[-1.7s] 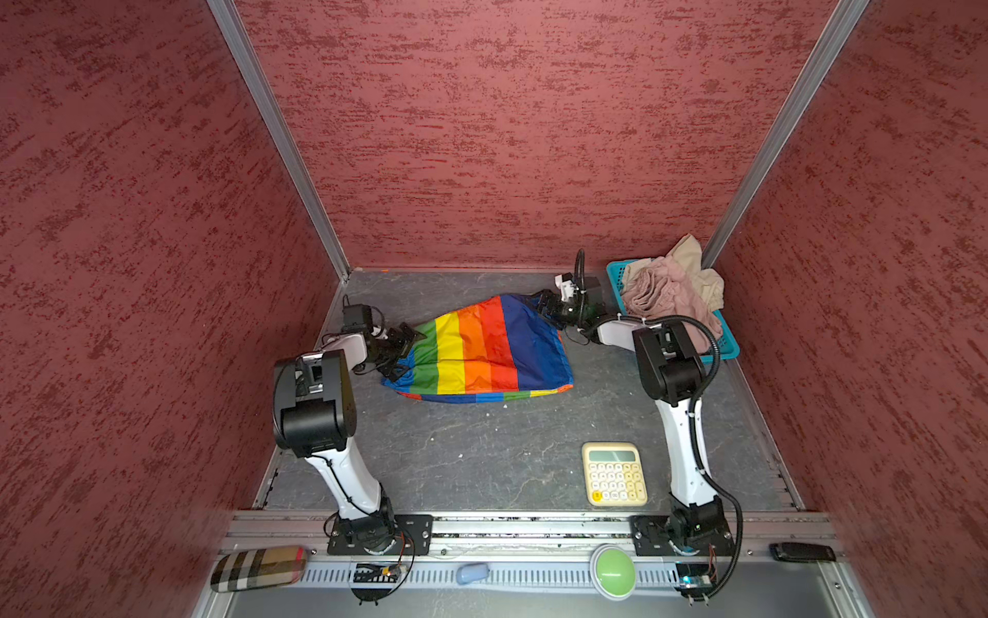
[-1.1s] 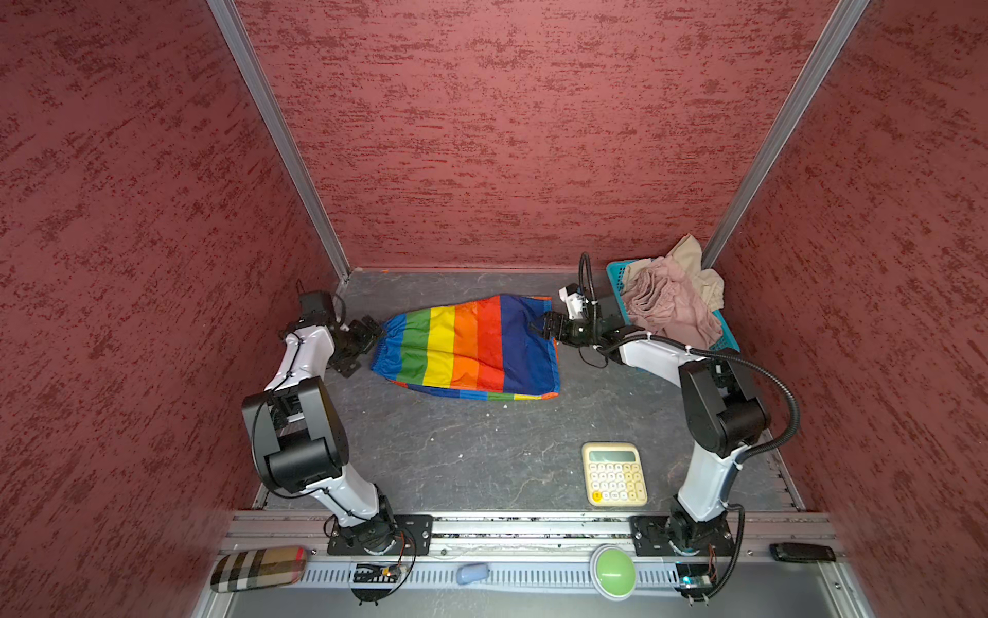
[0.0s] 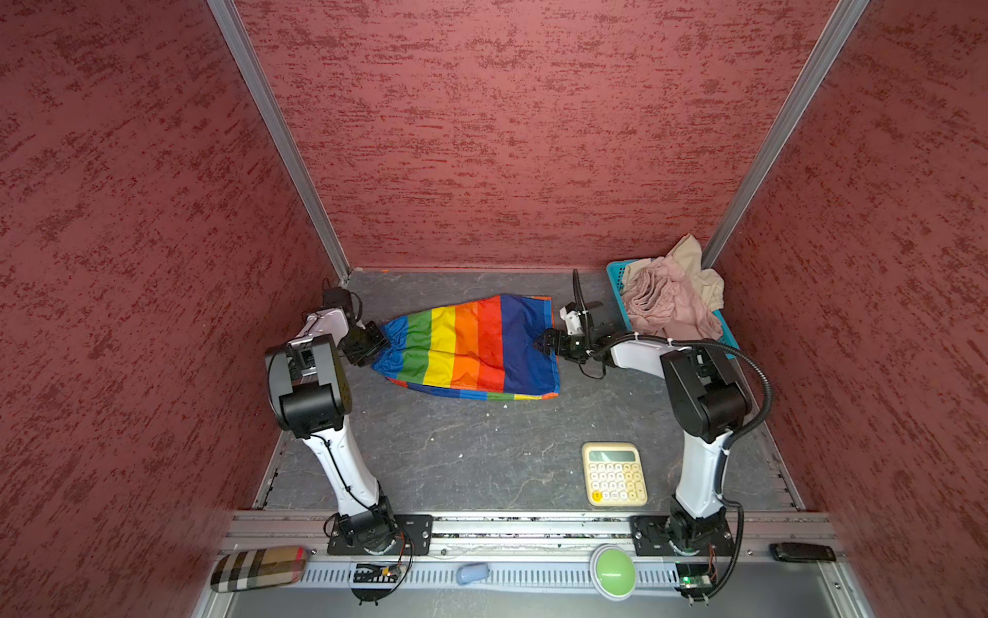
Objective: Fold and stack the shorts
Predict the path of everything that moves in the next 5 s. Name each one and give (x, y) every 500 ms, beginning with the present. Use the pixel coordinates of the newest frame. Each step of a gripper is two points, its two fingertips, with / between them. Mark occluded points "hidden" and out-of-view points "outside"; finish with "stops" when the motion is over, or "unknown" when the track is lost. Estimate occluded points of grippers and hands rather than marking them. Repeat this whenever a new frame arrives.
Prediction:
rainbow striped shorts: (472, 349) (476, 349) (480, 349) (478, 347) (483, 348) (491, 351) (498, 355) (490, 362) (485, 361) (487, 358) (493, 357)
robot's left gripper: (376, 359)/(390, 346) (378, 363)/(396, 351) (393, 357)/(395, 357) (388, 347)/(389, 346) (402, 324)/(404, 324) (411, 318)/(412, 318) (436, 311)/(438, 311) (408, 336)/(410, 336) (396, 354)/(398, 353) (398, 347)/(399, 346) (395, 340)/(397, 339)
robot's right gripper: (535, 344)/(560, 351) (535, 341)/(559, 350) (534, 340)/(558, 349) (533, 340)/(557, 350) (517, 345)/(542, 352) (525, 349)/(553, 356) (512, 325)/(537, 336) (450, 349)/(467, 365) (453, 341)/(472, 355) (456, 351)/(477, 363) (460, 353)/(480, 366)

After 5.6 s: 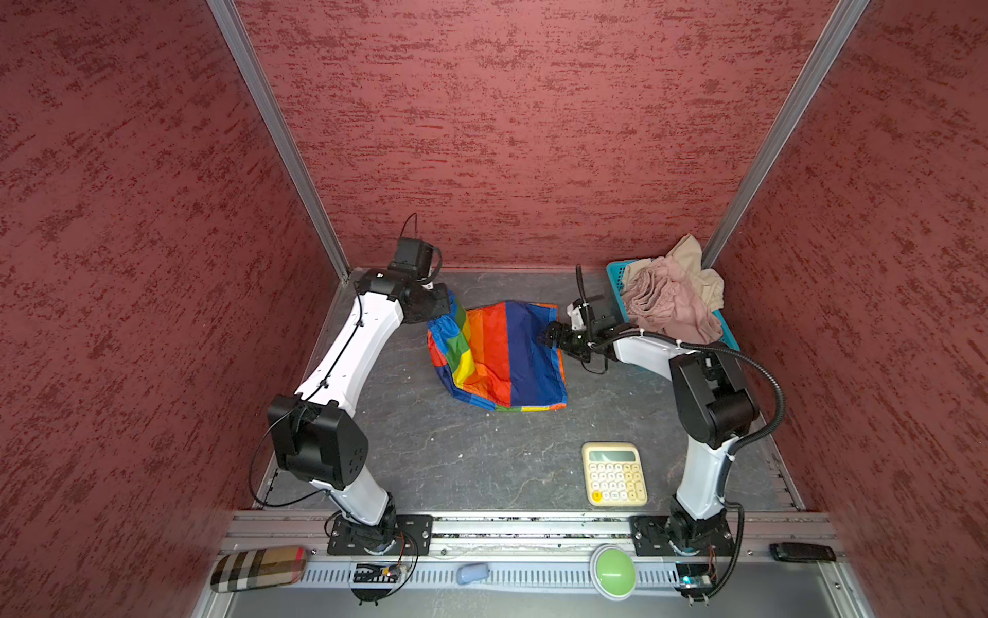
rainbow striped shorts: (502, 355) (516, 361) (520, 365) (519, 363) (514, 360) (513, 360) (510, 360) (509, 359) (517, 357) (525, 354) (537, 348)
robot's left gripper: (437, 310)/(439, 310) (497, 325)/(499, 325) (524, 340)/(526, 340) (522, 331)/(549, 329) (471, 319)/(492, 297) (480, 345)/(495, 320) (478, 353)/(493, 327) (480, 359)/(495, 332) (480, 355)/(496, 329) (481, 357)/(496, 331) (473, 347)/(488, 320)
robot's right gripper: (538, 338)/(564, 349) (535, 342)/(559, 354) (534, 340)/(556, 354) (548, 347)/(572, 362) (526, 334)/(553, 341) (515, 356)/(538, 358) (520, 349)/(535, 349) (523, 355)/(526, 355) (537, 332)/(538, 332) (544, 351)/(545, 351) (547, 316)/(548, 316)

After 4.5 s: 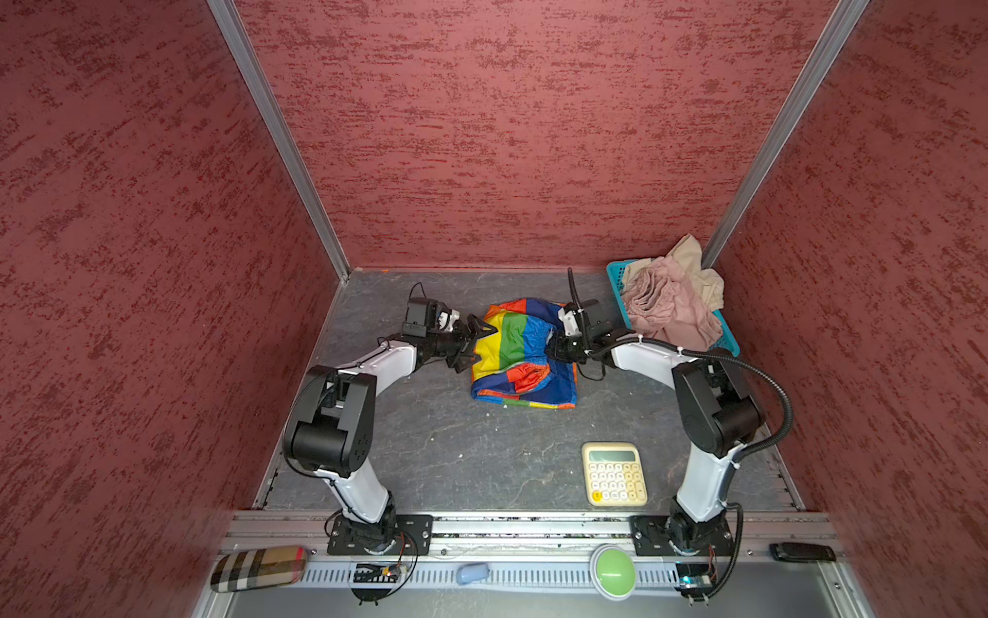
rainbow striped shorts: (525, 354) (537, 348) (540, 352) (542, 352) (544, 353) (550, 351) (559, 346) (567, 343) stops
robot's left gripper: (481, 357)/(496, 331) (473, 347)/(488, 320) (494, 348)/(511, 323) (507, 359)/(525, 335) (510, 368)/(528, 344) (517, 374)/(535, 350) (508, 349)/(525, 326) (526, 347)/(543, 325) (544, 365)/(562, 345) (527, 330)/(542, 308) (531, 311)/(544, 288)
robot's right gripper: (544, 351)/(545, 351) (548, 316)/(548, 316) (560, 359)/(561, 360) (554, 314)/(581, 319) (554, 339)/(571, 340) (568, 317)/(569, 317) (583, 322)/(584, 322) (594, 324)/(595, 324) (591, 328)/(611, 328) (571, 310)/(598, 317) (544, 362)/(567, 370)

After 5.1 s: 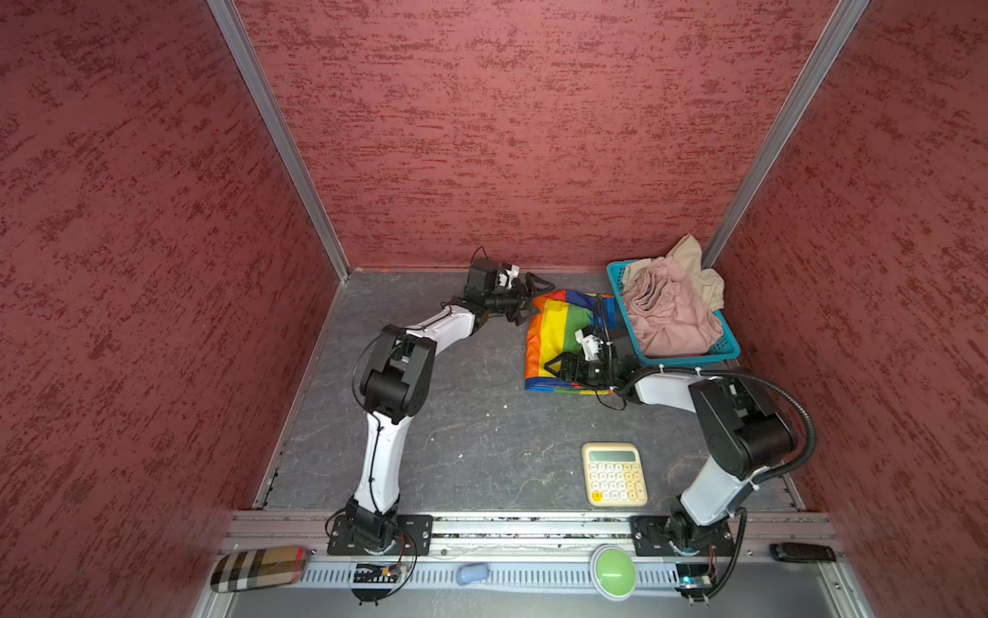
rainbow striped shorts: (574, 343) (574, 343) (574, 343) (574, 343) (574, 345) (573, 343) (571, 343) (571, 343) (549, 339) (527, 336) (474, 327)
robot's left gripper: (541, 310)/(555, 287) (555, 310)/(569, 289) (545, 304)/(559, 284) (544, 282)/(555, 262) (552, 311)/(563, 289) (546, 309)/(558, 288) (495, 272)/(508, 250) (514, 349)/(537, 336) (526, 347)/(534, 343) (527, 348)/(528, 348) (420, 326)/(421, 326)
robot's right gripper: (545, 366)/(567, 375) (546, 370)/(567, 377) (546, 366)/(568, 371) (508, 365)/(526, 368) (511, 377)/(526, 379) (520, 385)/(538, 387) (560, 328)/(587, 330) (569, 350)/(597, 356) (578, 348)/(605, 356) (579, 345)/(605, 354) (555, 340)/(580, 346)

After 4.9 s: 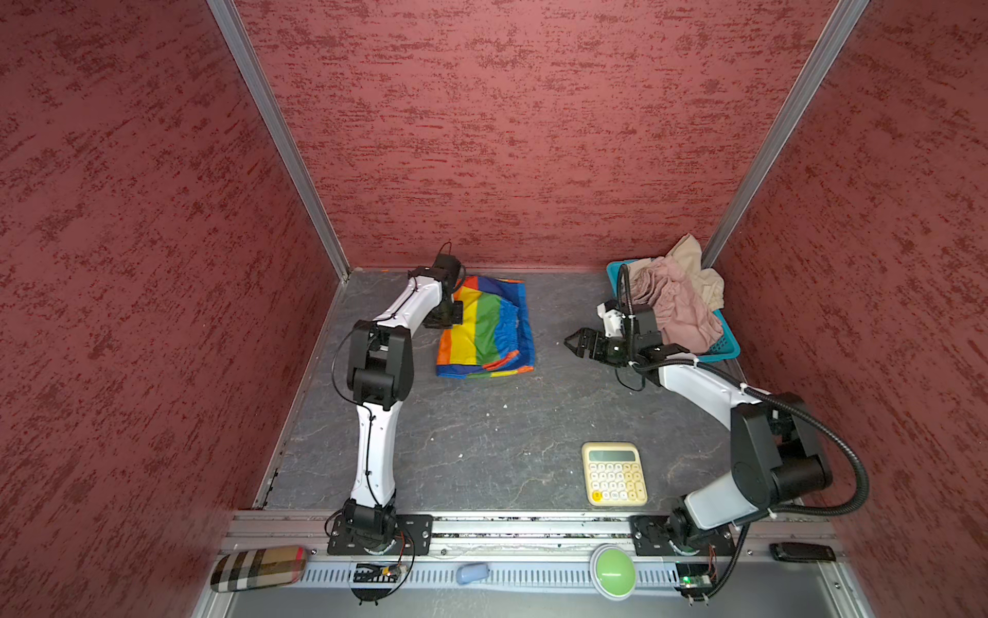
rainbow striped shorts: (486, 329) (424, 317) (392, 311) (383, 313) stops
pink shorts: (668, 307) (668, 307) (668, 307) (668, 307) (668, 307) (668, 307) (668, 307) (668, 307) (663, 301) (614, 280) (497, 314)
robot's left gripper: (447, 328)/(448, 328) (378, 316)/(379, 316) (342, 297)/(343, 298) (348, 311)/(349, 312) (328, 268)/(364, 277) (523, 244)/(561, 262) (553, 295)/(589, 313) (545, 309)/(582, 324) (529, 315)/(566, 322) (488, 279)/(522, 270) (438, 299)/(468, 281)
robot's right gripper: (564, 342)/(590, 349) (527, 329)/(552, 333) (527, 331)/(552, 335) (525, 327)/(550, 331) (547, 308)/(576, 312) (662, 287)/(692, 309) (653, 293)/(672, 310) (656, 293)/(666, 303) (651, 299)/(652, 300) (573, 173)/(574, 173) (565, 298)/(582, 304)

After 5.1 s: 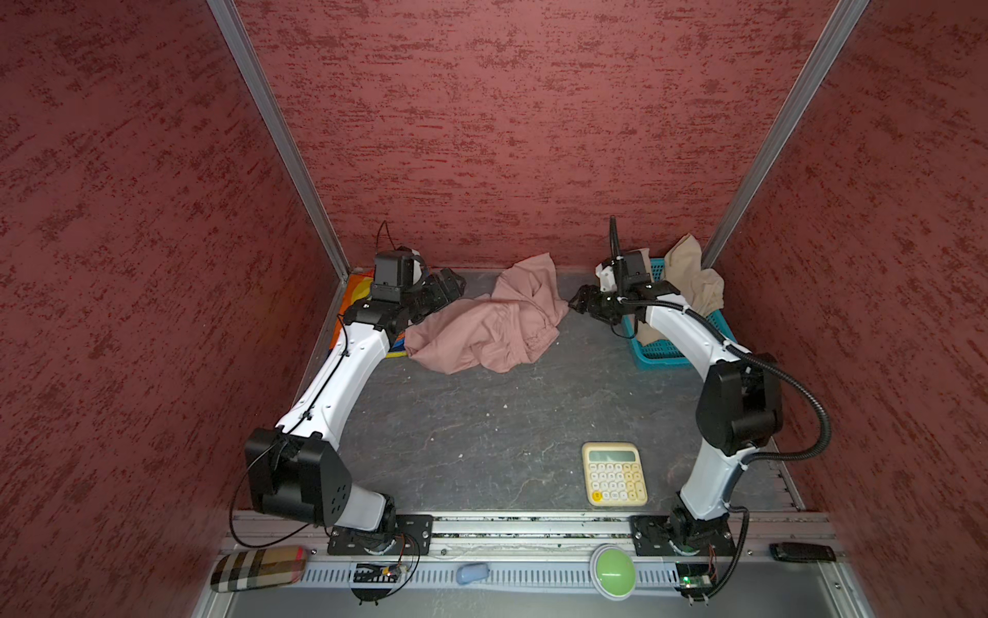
pink shorts: (496, 323) (498, 323) (502, 323) (515, 334) (526, 318) (537, 299) (541, 309) (541, 334) (542, 346) (540, 349) (552, 363)
robot's left gripper: (435, 301)/(465, 282) (453, 328)/(479, 307) (476, 350)/(501, 328) (477, 346)/(501, 324) (502, 343)/(526, 323) (497, 289)/(518, 269) (493, 281)/(507, 255) (497, 317)/(509, 288) (507, 342)/(522, 314) (494, 350)/(507, 322) (500, 348)/(513, 320)
robot's right gripper: (568, 304)/(588, 312) (536, 316)/(563, 326) (543, 329)/(562, 331) (560, 360)/(561, 360) (558, 314)/(559, 314) (564, 195)/(565, 195) (575, 235)/(576, 235) (576, 342)/(576, 342) (563, 322)/(598, 324) (536, 331)/(568, 332) (581, 366)/(582, 366)

